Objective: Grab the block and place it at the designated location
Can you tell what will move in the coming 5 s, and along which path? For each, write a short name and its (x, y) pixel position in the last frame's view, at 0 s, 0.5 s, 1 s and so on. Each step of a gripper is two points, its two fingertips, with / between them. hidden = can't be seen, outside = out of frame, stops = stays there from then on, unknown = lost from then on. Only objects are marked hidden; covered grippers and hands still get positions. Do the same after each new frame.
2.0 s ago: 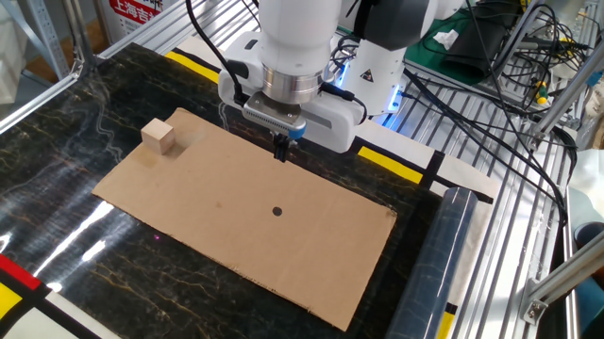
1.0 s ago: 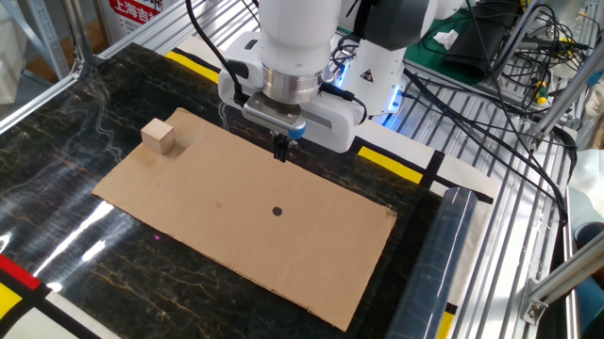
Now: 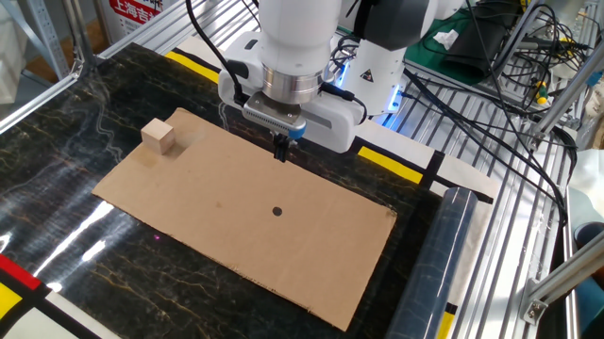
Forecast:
gripper: (282, 158)/(282, 158) (282, 158)/(282, 158) (282, 158)/(282, 158) (282, 158)/(282, 158) (282, 158)/(282, 158) (282, 158)/(282, 158) (282, 158)/(282, 158) (282, 158)/(282, 158) (282, 158)/(282, 158) (276, 172)/(276, 172) (275, 173)/(275, 173)

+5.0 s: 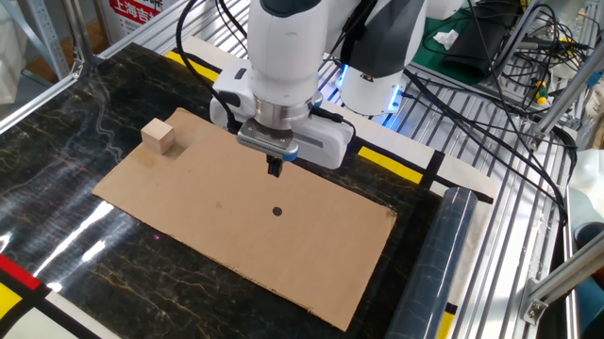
gripper: (275, 173)/(275, 173) (262, 173)/(262, 173) (250, 171)/(250, 171) (241, 176)/(241, 176) (228, 178)/(228, 178) (221, 188)/(221, 188) (216, 183)/(216, 183) (213, 177)/(213, 177) (205, 164)/(205, 164) stops

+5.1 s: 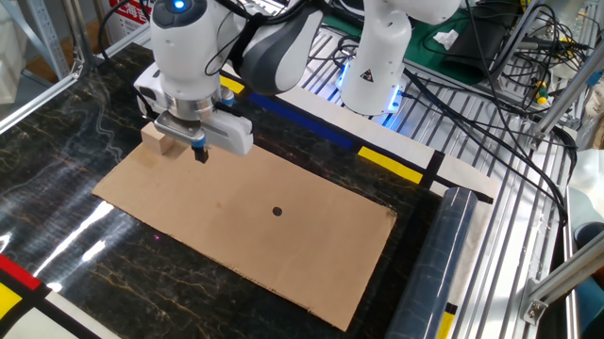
gripper: (203, 160)/(203, 160) (202, 158)/(202, 158) (202, 158)/(202, 158) (201, 157)/(201, 157) (200, 158)/(200, 158) (181, 154)/(181, 154) (162, 140)/(162, 140) (167, 126)/(167, 126) (164, 121)/(164, 121) (166, 128)/(166, 128) (167, 131)/(167, 131)

